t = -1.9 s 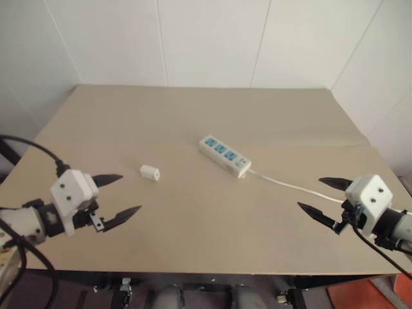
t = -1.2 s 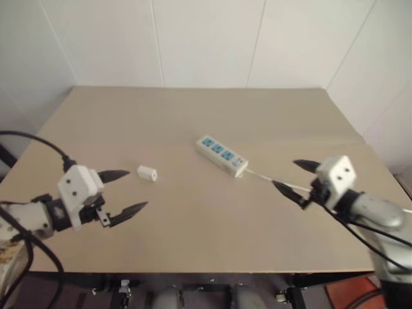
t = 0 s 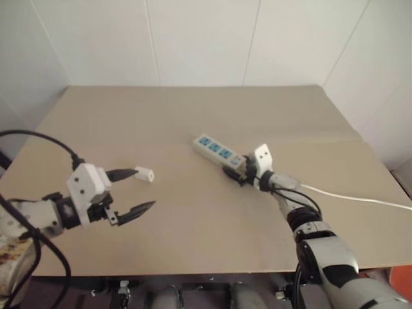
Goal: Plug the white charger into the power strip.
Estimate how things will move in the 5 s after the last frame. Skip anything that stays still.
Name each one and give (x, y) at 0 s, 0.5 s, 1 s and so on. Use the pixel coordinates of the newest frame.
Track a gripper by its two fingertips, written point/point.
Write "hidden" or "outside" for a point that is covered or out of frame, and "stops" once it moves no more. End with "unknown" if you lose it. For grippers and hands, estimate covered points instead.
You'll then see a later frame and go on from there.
white charger: (144, 174) (143, 174) (142, 174) (142, 174) (142, 174) (142, 174) (143, 172) (144, 172) (144, 172) (146, 171) (158, 161)
white power strip with blue sockets: (220, 154) (214, 168) (208, 181) (205, 198) (196, 202) (194, 202) (195, 201) stops
left gripper: (139, 171)/(156, 201) (138, 168)/(154, 198) (138, 165)/(152, 196) (136, 160)/(149, 191) (142, 150)/(137, 177) (147, 151)/(135, 167) (149, 156)/(138, 171) (150, 164)/(140, 179) (150, 169)/(143, 182) (152, 169)/(147, 179) (164, 159)/(160, 169)
right gripper: (238, 156)/(222, 167) (234, 166)/(220, 181) (231, 176)/(219, 195) (229, 187)/(220, 211) (218, 189)/(212, 214) (216, 190)/(210, 214) (217, 190)/(210, 215) (218, 192)/(210, 216) (219, 192)/(211, 217) stops

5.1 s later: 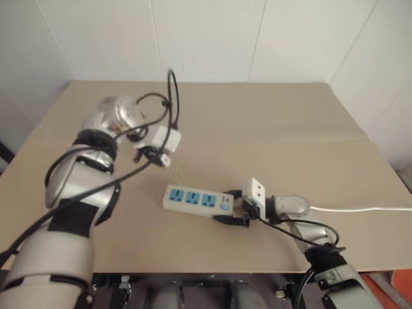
white charger: (162, 159) (212, 115) (217, 120) (215, 153) (212, 180) (205, 203) (207, 203) (210, 204) stops
white power strip with blue sockets: (198, 201) (194, 206) (194, 211) stops
left gripper: (167, 156)/(164, 166) (215, 102)/(222, 116) (217, 107)/(228, 118) (216, 141)/(225, 152) (214, 169)/(221, 181) (209, 192)/(213, 205) (210, 192)/(214, 205) (214, 193)/(218, 207) (214, 195)/(218, 208) (212, 195)/(217, 209) (211, 196)/(215, 210)

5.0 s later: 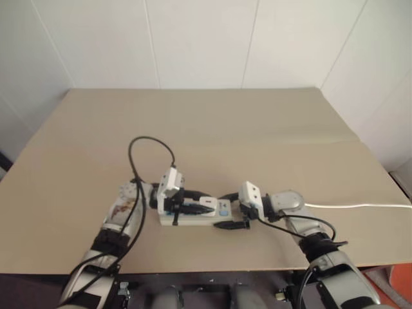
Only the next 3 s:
left gripper: (211, 196)/(215, 210) (210, 199)/(214, 212) (208, 200)/(212, 213) (207, 201)/(211, 215) (203, 202)/(207, 220) (198, 194)/(201, 221) (179, 184)/(182, 214)
right gripper: (218, 198)/(213, 225) (217, 199)/(212, 225) (215, 200)/(210, 225) (214, 200)/(210, 226) (214, 200)/(210, 226) (215, 199)/(210, 225) (234, 196)/(229, 223)

